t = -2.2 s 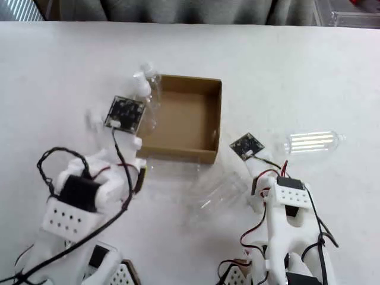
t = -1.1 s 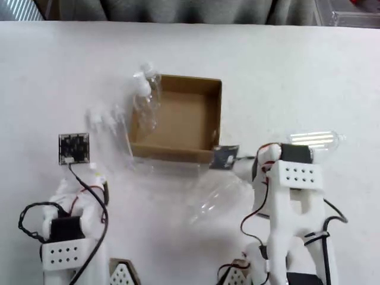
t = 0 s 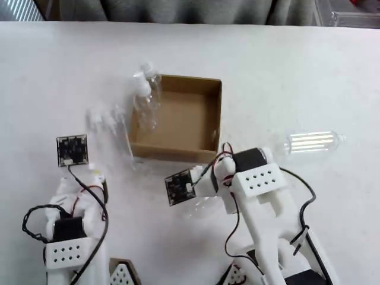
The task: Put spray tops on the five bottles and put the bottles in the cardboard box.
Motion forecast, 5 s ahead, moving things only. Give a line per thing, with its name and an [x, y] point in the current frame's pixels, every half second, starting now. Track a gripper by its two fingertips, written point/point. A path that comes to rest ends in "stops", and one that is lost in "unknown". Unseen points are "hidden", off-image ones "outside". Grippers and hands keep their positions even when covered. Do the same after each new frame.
clear plastic bottle: [216, 199] [212, 202] [192, 206] [171, 203] [150, 199] [146, 197] [147, 195] [147, 195] [140, 193] [130, 189] [127, 189]
left gripper: [81, 176]/[97, 173] [81, 176]/[97, 173] [67, 179]/[83, 175] [58, 180]/[77, 173] [50, 181]/[73, 171] [63, 181]/[98, 176] [86, 180]/[133, 183] [98, 181]/[142, 187] [100, 181]/[143, 188] [94, 183]/[134, 180] [97, 186]/[133, 177]
right gripper: [217, 213]/[207, 188] [215, 216]/[205, 192] [191, 219]/[193, 194] [171, 216]/[179, 194] [153, 213]/[165, 193] [162, 206]/[178, 185] [183, 193]/[201, 176] [175, 206]/[193, 188] [159, 212]/[176, 193] [175, 203]/[192, 186] [184, 197]/[202, 180]

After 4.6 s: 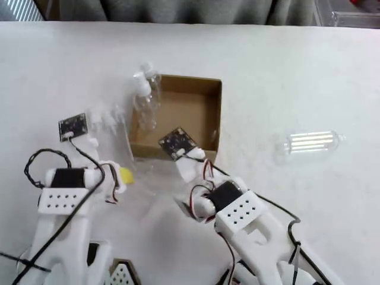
clear plastic bottle: [128, 188] [126, 189] [121, 191] [104, 188] [94, 188] [98, 191] [100, 192] [102, 194] [104, 195] stops
left gripper: [92, 183]/[132, 178] [98, 187]/[134, 177] [103, 189]/[129, 179] [91, 179]/[119, 176] [82, 174]/[112, 180] [83, 178]/[117, 186] [85, 180]/[122, 190] [86, 182]/[127, 194] [89, 182]/[132, 195] [92, 180]/[137, 193] [93, 177]/[137, 193]
right gripper: [180, 201]/[197, 183] [185, 197]/[203, 179] [185, 197]/[203, 179] [190, 190]/[209, 174] [194, 188]/[213, 172] stops

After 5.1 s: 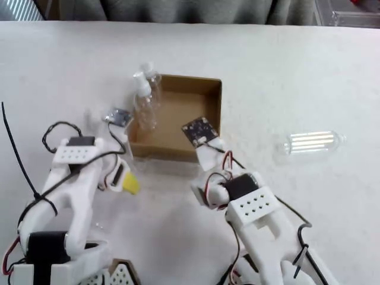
clear plastic bottle: [106, 196] [104, 196] [93, 194] [68, 191] [41, 185] hidden hidden hidden [2, 166] [5, 168] [9, 172]
left gripper: [93, 177]/[137, 194] [91, 177]/[132, 193] [80, 180]/[111, 188] [54, 184]/[82, 180] [27, 184]/[53, 173] outside outside outside [0, 156]/[12, 144] [0, 157]/[15, 147] [0, 160]/[20, 152]
right gripper: [194, 188]/[213, 172] [194, 188]/[213, 172] [194, 188]/[213, 172] [191, 178]/[209, 163] [147, 177]/[164, 159] [110, 173]/[124, 155] [76, 167]/[88, 149] [68, 147]/[81, 131] [80, 132]/[95, 118] [84, 130]/[101, 117] [85, 130]/[102, 117]

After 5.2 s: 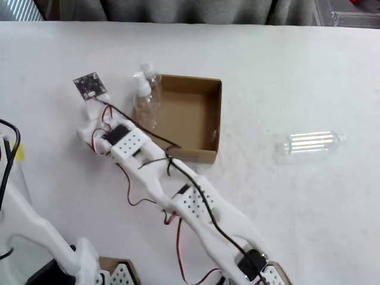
clear plastic bottle: [11, 173] [12, 174] [12, 174] [12, 174] [10, 176] [17, 176] [24, 175] [38, 174] [69, 169] [87, 159] [101, 149]
white spray top with tube: hidden hidden hidden hidden hidden hidden hidden hidden [132, 120] [148, 100] [168, 75]
left gripper: [0, 162]/[22, 154] [0, 162]/[23, 156] [0, 162]/[23, 156] [0, 163]/[22, 156] [1, 165]/[21, 159] [4, 166]/[28, 162] [7, 167]/[36, 164] [21, 165]/[53, 163] [50, 157]/[87, 158] [70, 145]/[107, 149] [86, 132]/[122, 140]
right gripper: [85, 131]/[102, 118] [86, 131]/[103, 118] [88, 132]/[103, 119] [90, 132]/[102, 121] [89, 131]/[97, 123] [89, 130]/[98, 122] [89, 129]/[98, 121] [79, 119]/[90, 109] [98, 110]/[117, 93] [125, 80]/[148, 69] [151, 44]/[178, 42]

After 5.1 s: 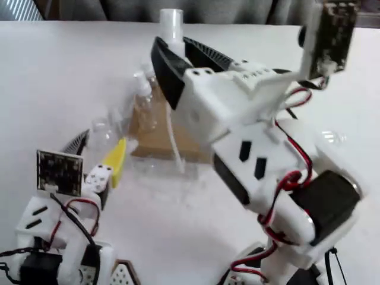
clear plastic bottle: [103, 147] [108, 148] [113, 149] [116, 150] [118, 147] [119, 145] [119, 145] [119, 145] [119, 145] [119, 144] [118, 137]
white spray top with tube: [172, 70] [168, 75] [164, 79] [145, 40] [119, 50] [119, 55] [120, 68] [121, 95] [120, 117] [119, 125] [116, 118]
left gripper: [89, 129]/[125, 138] [95, 132]/[130, 141] [101, 135]/[135, 145] [104, 135]/[138, 146] [106, 134]/[140, 144] [107, 131]/[140, 141] [107, 131]/[140, 142] [107, 131]/[140, 142] [107, 131]/[140, 142] [107, 130]/[140, 140] [104, 123]/[139, 131]
right gripper: [157, 37]/[183, 37] [156, 45]/[180, 45] [155, 53]/[178, 52] [129, 15]/[152, 14] [100, 26]/[123, 23] [101, 31]/[124, 28] [105, 46]/[125, 43] [108, 77]/[126, 73] [116, 99]/[134, 91] [152, 104]/[166, 96] [177, 121]/[182, 119]

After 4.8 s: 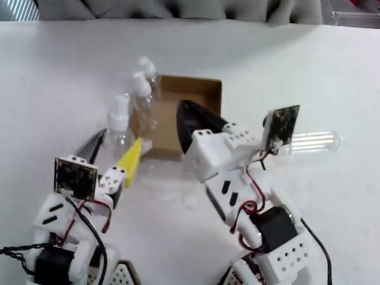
clear plastic bottle: [119, 142] [115, 129] [123, 121] [128, 127] [128, 128] [124, 124] [123, 121] [131, 116] [134, 114] [137, 116] [137, 117]
white spray top with tube: [119, 123] [110, 109] [119, 99] [125, 106] [124, 107] [119, 105] [117, 102] [127, 95] [131, 93] [134, 95] [135, 97]
left gripper: [107, 128]/[140, 138] [101, 116]/[138, 119] [110, 109]/[143, 112] [115, 114]/[150, 119] [115, 114]/[150, 118] [110, 110]/[145, 112] [109, 106]/[143, 107] [118, 100]/[149, 104] [123, 99]/[152, 102] [126, 101]/[154, 104] [126, 102]/[154, 106]
right gripper: [180, 101]/[186, 100] [173, 150]/[176, 149] [135, 172]/[138, 170] [127, 169]/[131, 166] [134, 168]/[139, 165] [152, 169]/[156, 166] [168, 169]/[172, 167] [174, 169]/[178, 167] stops

